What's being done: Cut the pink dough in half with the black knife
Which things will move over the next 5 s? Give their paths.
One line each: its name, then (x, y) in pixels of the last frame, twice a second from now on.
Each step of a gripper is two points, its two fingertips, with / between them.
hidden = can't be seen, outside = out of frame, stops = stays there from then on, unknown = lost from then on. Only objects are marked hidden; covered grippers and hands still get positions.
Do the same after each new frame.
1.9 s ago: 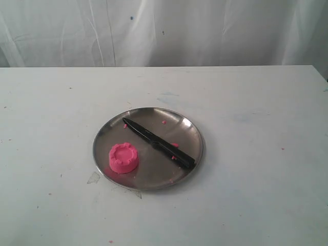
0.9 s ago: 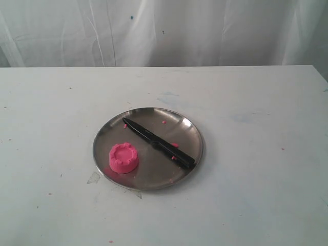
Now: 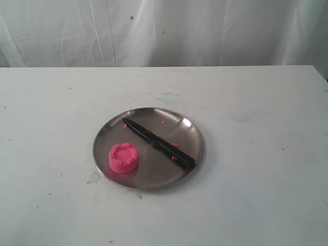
black knife: (159, 143) (159, 143) (159, 143) (159, 143) (159, 143) (159, 143) (159, 143) (160, 139) (171, 148) (178, 157) (171, 165)
robot's right gripper: outside outside (318, 140)/(318, 140) (212, 170)/(212, 170) (183, 150)/(185, 149) (169, 138)/(181, 126) (168, 155)/(180, 142) (171, 153)/(177, 146) (185, 155)/(191, 149) (191, 169)/(198, 162) (187, 162)/(195, 155)

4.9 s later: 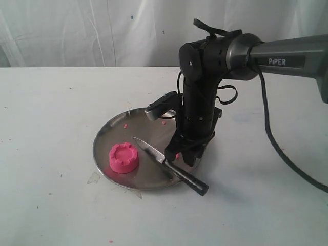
robot's right gripper: (188, 166)/(196, 158) (203, 146)/(212, 141) (200, 151)/(209, 148) (190, 149)/(199, 148) (186, 160)/(200, 158) (192, 174)/(205, 173) (186, 144)/(198, 144) (176, 164)/(188, 150) (188, 197)/(200, 172) (199, 196)/(209, 170) (203, 188)/(208, 176)

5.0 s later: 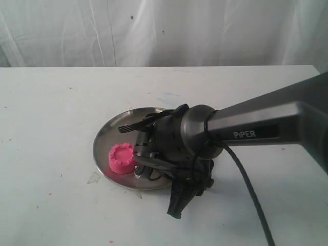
black knife: hidden (180, 159) (177, 155) (174, 153) (175, 159) (175, 160) (176, 153) (181, 132) (190, 110) (191, 87) (188, 91)
robot's right gripper: (203, 188)/(208, 176) (214, 181)/(219, 170) (211, 170)/(218, 163) (191, 177)/(199, 172) (193, 195)/(201, 191) (191, 196)/(202, 190) (194, 189)/(201, 184) (198, 152)/(205, 148) (215, 135)/(223, 130) (212, 129)/(221, 124) (205, 131)/(214, 127)

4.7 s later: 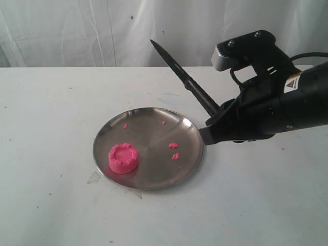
black knife: (190, 85) (187, 96) (184, 106) (181, 113) (183, 109) (183, 113) (183, 113) (183, 113) (183, 115) (183, 116) (183, 118)
pink dough: (124, 158) (124, 158) (124, 158) (124, 158) (124, 158) (124, 158) (124, 158) (126, 157) (128, 156) (130, 156) (140, 152)
robot's left gripper: outside outside outside (62, 142)/(64, 144) (82, 155)/(83, 156) (92, 160)/(93, 161) (101, 158)/(102, 159) (108, 160)/(109, 161) (110, 160)/(112, 160) (114, 164)/(115, 165) (123, 155)/(124, 156)
robot's right gripper: (209, 128)/(218, 124) (205, 131)/(214, 127) (202, 137)/(210, 133) (200, 149)/(208, 145) (202, 145)/(209, 140) (199, 147)/(207, 143) stops

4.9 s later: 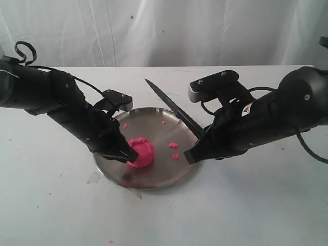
black knife: (183, 115) (183, 127) (176, 140) (168, 147) (162, 150) (161, 154) (161, 156) (160, 157) (160, 158) stops
robot's left gripper: (126, 158)/(128, 159) (106, 137)/(108, 138) (87, 154)/(89, 155) (99, 118)/(101, 118) (111, 112)/(113, 113) (122, 129)/(123, 129) (123, 133)/(124, 134) (123, 136)/(125, 137) (123, 138)/(125, 139) (123, 140)/(125, 140) (124, 142)/(125, 143)
robot's right gripper: (198, 149)/(206, 145) (200, 159)/(208, 155) (199, 169)/(206, 163) (194, 179)/(200, 173) (189, 174)/(194, 168) (190, 181)/(194, 175) (190, 181)/(194, 175) (190, 181)/(194, 175) (190, 184)/(194, 178) stops

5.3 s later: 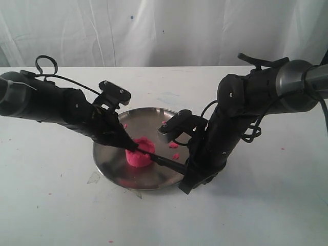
pink dough: (140, 152) (141, 151) (142, 150) (143, 149) (143, 149) (144, 149) (145, 148) stops
robot's left gripper: (123, 138)/(125, 138) (107, 143)/(109, 144) (108, 148)/(109, 149) (118, 129)/(120, 130) (119, 138)/(121, 138) (127, 136)/(129, 137) (129, 137)/(130, 138) (129, 138)/(131, 138) (130, 137)/(131, 138) (130, 127)/(131, 127) (130, 131)/(131, 132)

